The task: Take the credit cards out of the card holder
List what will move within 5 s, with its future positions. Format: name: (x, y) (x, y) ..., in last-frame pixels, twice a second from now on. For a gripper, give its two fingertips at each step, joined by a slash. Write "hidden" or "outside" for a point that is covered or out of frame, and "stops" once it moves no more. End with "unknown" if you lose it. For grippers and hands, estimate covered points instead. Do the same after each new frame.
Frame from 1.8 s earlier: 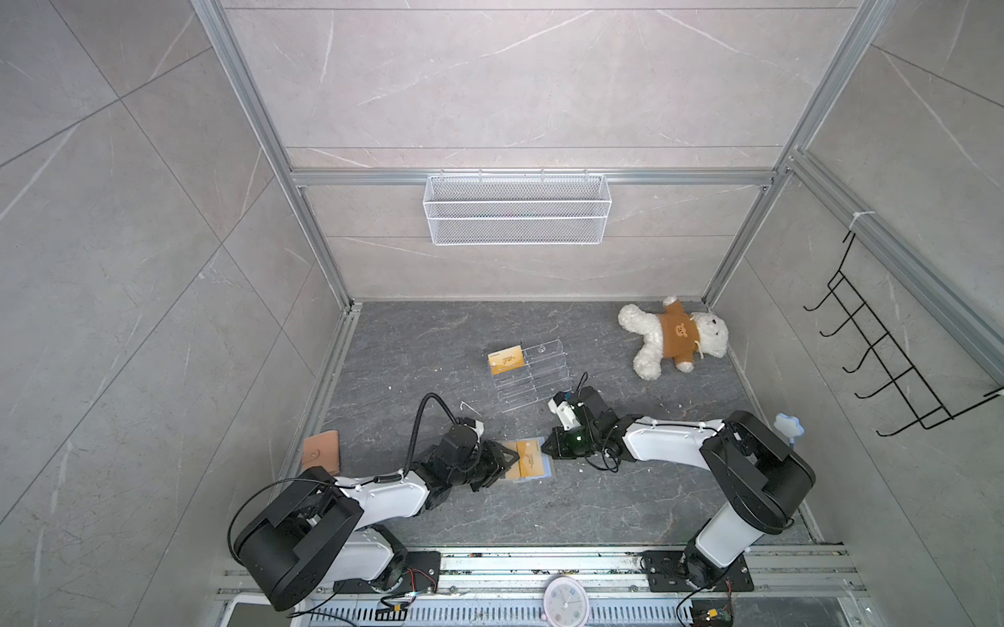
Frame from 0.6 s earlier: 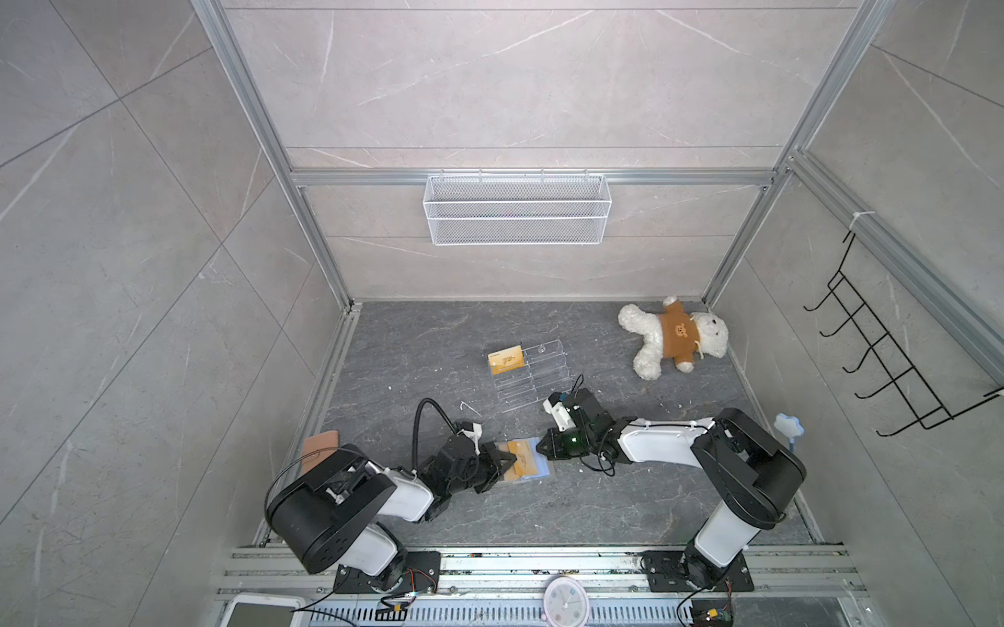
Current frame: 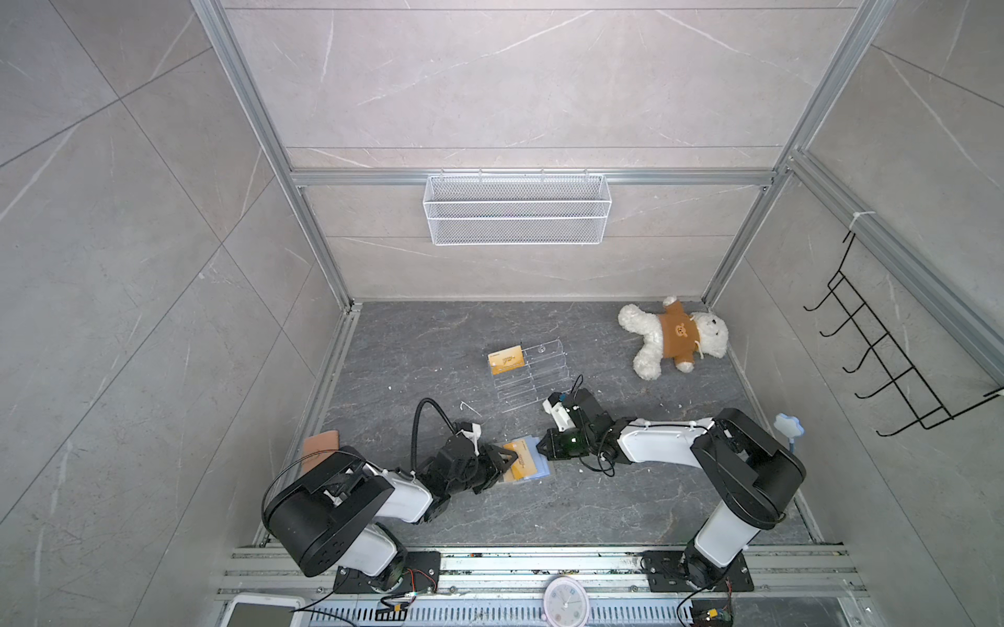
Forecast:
orange credit card: (519, 459) (516, 459) (513, 448) (509, 436) (518, 397) (533, 377) (543, 380) (546, 383) stops
robot's left gripper: (509, 463)/(516, 456) (513, 460)/(514, 459) (505, 458)/(505, 458) (505, 438)/(506, 438) (509, 392)/(509, 392) (530, 372)/(530, 372) (539, 381)/(540, 381) (542, 382)/(542, 382) stops
robot's right gripper: (537, 450)/(538, 450) (537, 450)/(538, 450) (538, 451)/(539, 451) (540, 422)/(550, 419) (555, 382)/(580, 379) (550, 377)/(570, 375) (550, 381)/(567, 377) stops

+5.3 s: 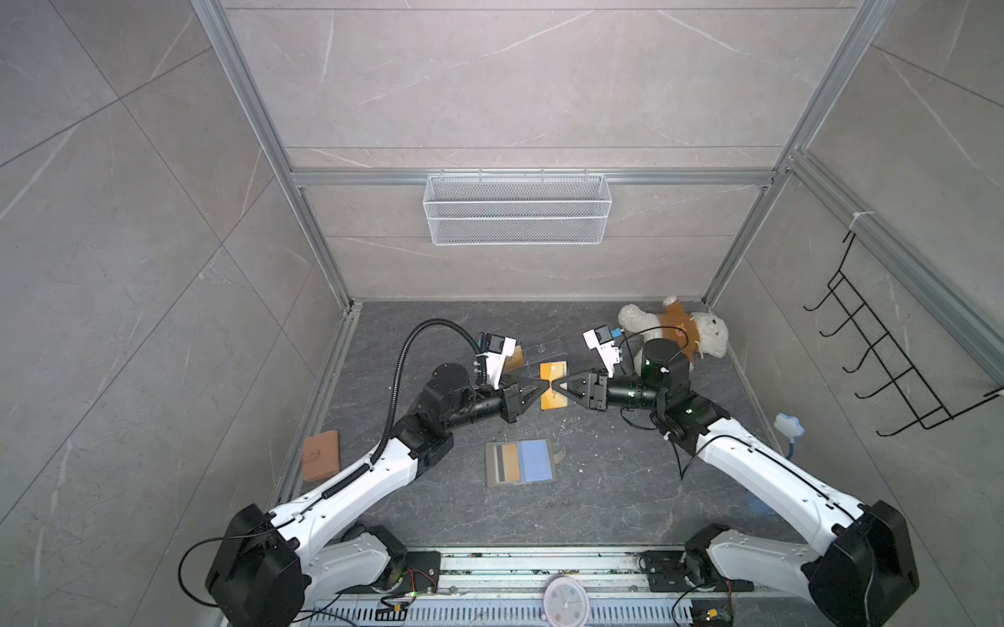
orange credit card: (554, 384) (553, 371) (542, 361) (518, 356) (505, 358) stops
robot's left gripper: (548, 385)/(548, 385) (532, 384)/(547, 390) (462, 380)/(491, 386) (418, 402)/(454, 411) (401, 406)/(443, 421) (403, 405)/(445, 421) (402, 406)/(444, 421) (402, 408)/(444, 423) (402, 408)/(444, 423) (420, 408)/(459, 417) (459, 450)/(486, 441)
robot's right gripper: (552, 385)/(555, 383) (553, 385)/(553, 384) (548, 349)/(549, 349) (524, 349)/(524, 348) (509, 354)/(509, 353) (510, 352)/(509, 351) (509, 357)/(508, 356) (510, 359)/(508, 355) (506, 350)/(504, 345) (503, 324)/(502, 316) (590, 291)/(603, 277)

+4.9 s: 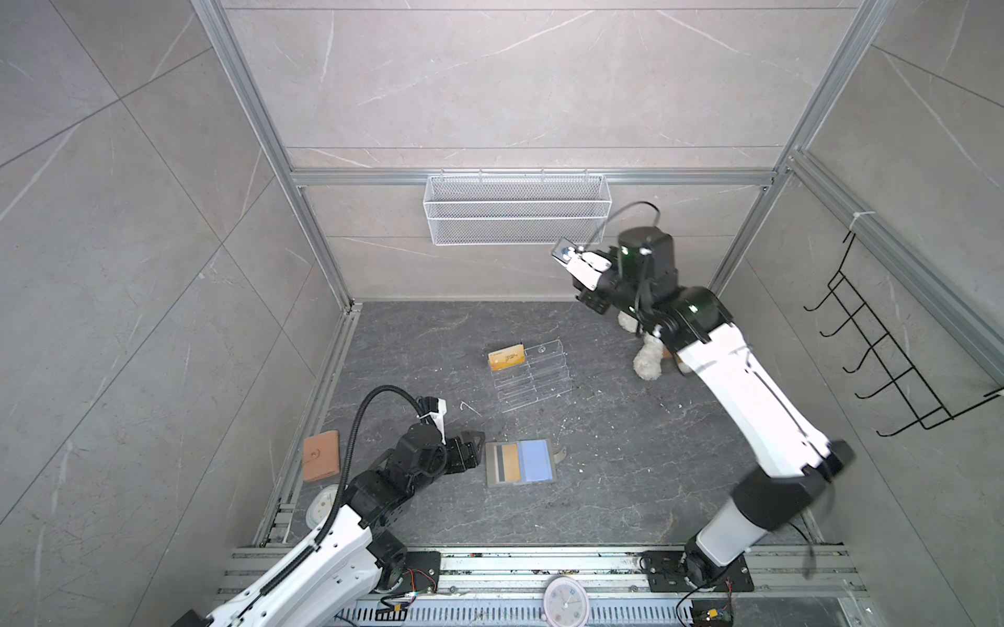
robot's left gripper: (453, 441)/(483, 436) (473, 470)/(490, 452) (479, 476)/(491, 458) (486, 471)/(494, 458) (490, 464)/(494, 457) (492, 460)/(494, 457) (494, 458)/(494, 458) (494, 456)/(495, 456) (508, 451)/(508, 451) (516, 448)/(517, 448) (483, 465)/(493, 461)
robot's right gripper: (573, 274)/(581, 262) (599, 337)/(600, 336) (549, 439)/(550, 438) (537, 455)/(538, 455) (538, 456)/(538, 456) (537, 456)/(538, 456) (538, 456)/(539, 456) (551, 459)/(552, 459) stops

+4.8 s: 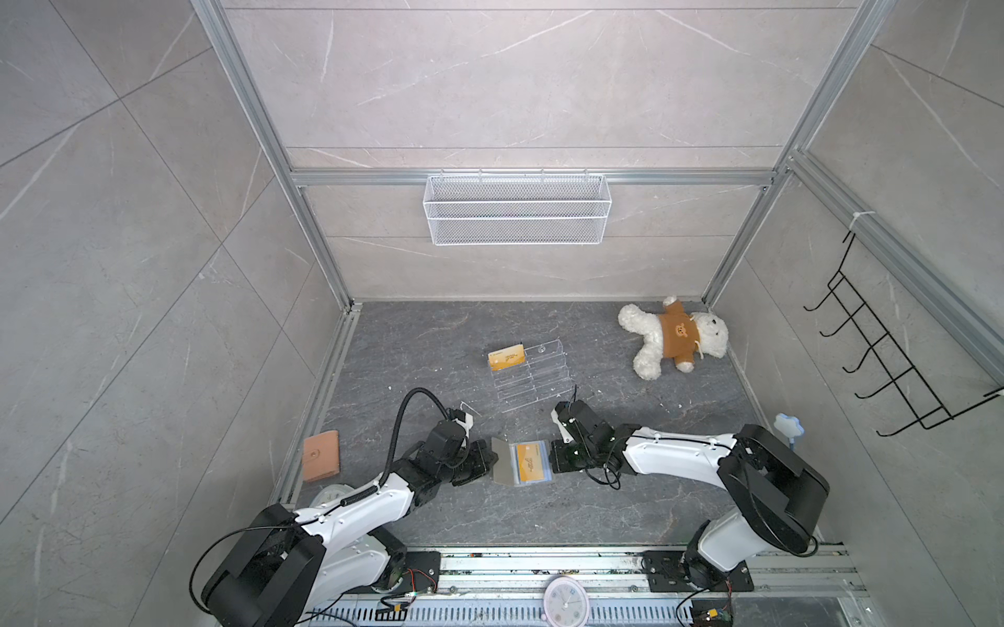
orange credit card: (529, 462) (529, 462) (529, 462) (527, 462) (526, 462) (519, 462) (512, 461) (501, 427) (509, 399) (515, 389) (526, 384)
robot's left gripper: (496, 459)/(497, 458) (475, 437)/(494, 430) (495, 475)/(508, 462) (506, 465)/(515, 454) (516, 462)/(520, 457) (517, 461)/(517, 460) (504, 460)/(504, 460) (484, 431)/(485, 431) (500, 394)/(501, 394) (505, 387)/(506, 387) (502, 393)/(510, 383)
robot's right gripper: (551, 460)/(552, 460) (558, 450)/(559, 449) (545, 453)/(545, 453) (539, 456)/(540, 456) (538, 456)/(539, 456) (538, 456)/(539, 456) (538, 457)/(541, 457) (521, 405)/(535, 409) (519, 388)/(525, 400) (519, 387)/(521, 394) (527, 386)/(527, 387)

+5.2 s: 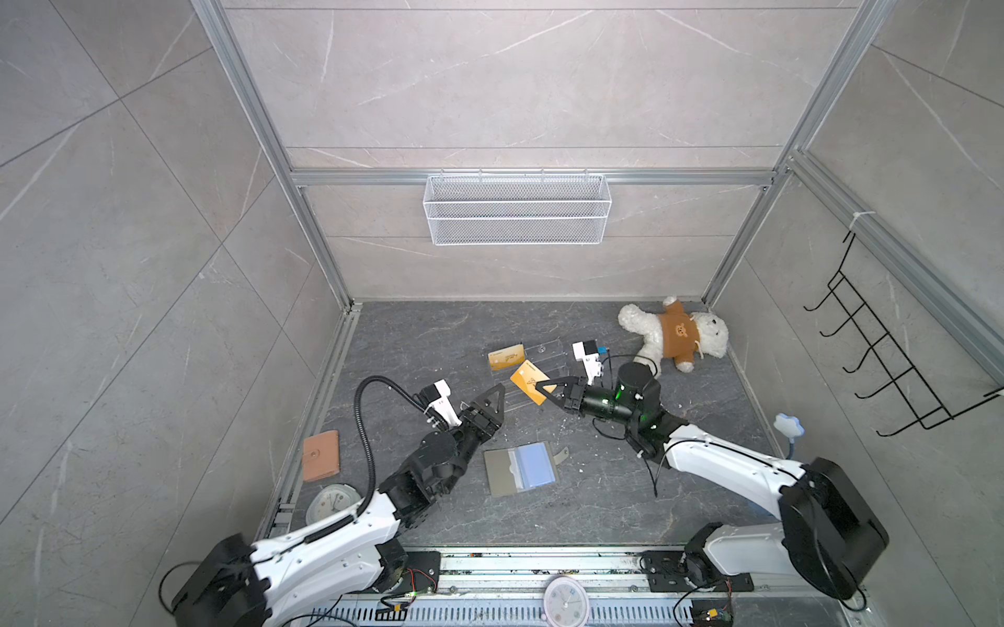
orange credit card: (532, 382) (557, 410) (554, 429) (554, 435) (554, 436) (552, 433) (546, 418) (521, 373) (505, 351) stops
robot's left gripper: (487, 398)/(501, 386) (488, 365)/(512, 384) (522, 406)/(528, 430) (546, 422)/(547, 442) (550, 427)/(550, 432) (552, 429)/(552, 430) (544, 419)/(544, 420) (517, 365)/(517, 366) (499, 345)/(500, 346) stops
robot's right gripper: (536, 386)/(536, 386) (563, 414)/(564, 413) (564, 432)/(564, 431) (564, 435)/(564, 433) (564, 435)/(564, 434) (564, 438)/(564, 428) (569, 425)/(581, 378) (575, 415)/(594, 370) (589, 417)/(614, 374) (590, 420)/(615, 377) (587, 425)/(611, 383)

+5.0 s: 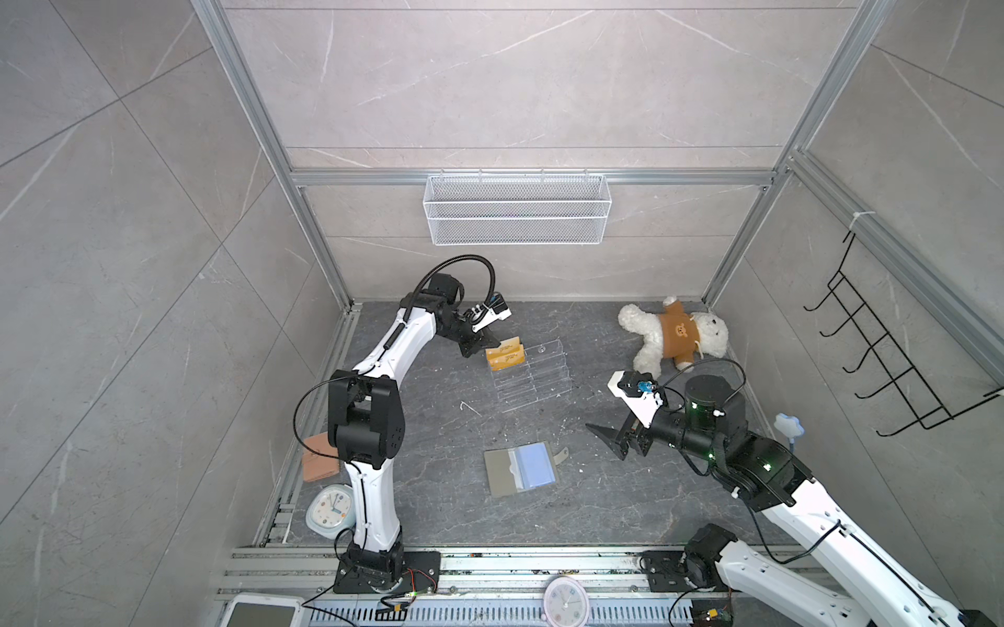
robot's left gripper: (499, 345)/(499, 345) (500, 349)/(501, 349) (501, 351)/(501, 352) (501, 351)/(503, 355) (490, 314)/(499, 328) (440, 284)/(477, 310) (397, 347)/(444, 358) (378, 412)/(419, 403) (376, 391)/(417, 388) (379, 399)/(417, 397) (376, 393)/(414, 388)
robot's right gripper: (587, 425)/(611, 383) (585, 429)/(608, 387) (585, 430)/(608, 389) (585, 432)/(606, 390) (582, 434)/(603, 392) (592, 409)/(625, 379) (613, 391)/(655, 376) (635, 393)/(677, 395) (640, 387)/(679, 391) (643, 380)/(682, 385) (645, 379)/(683, 385)

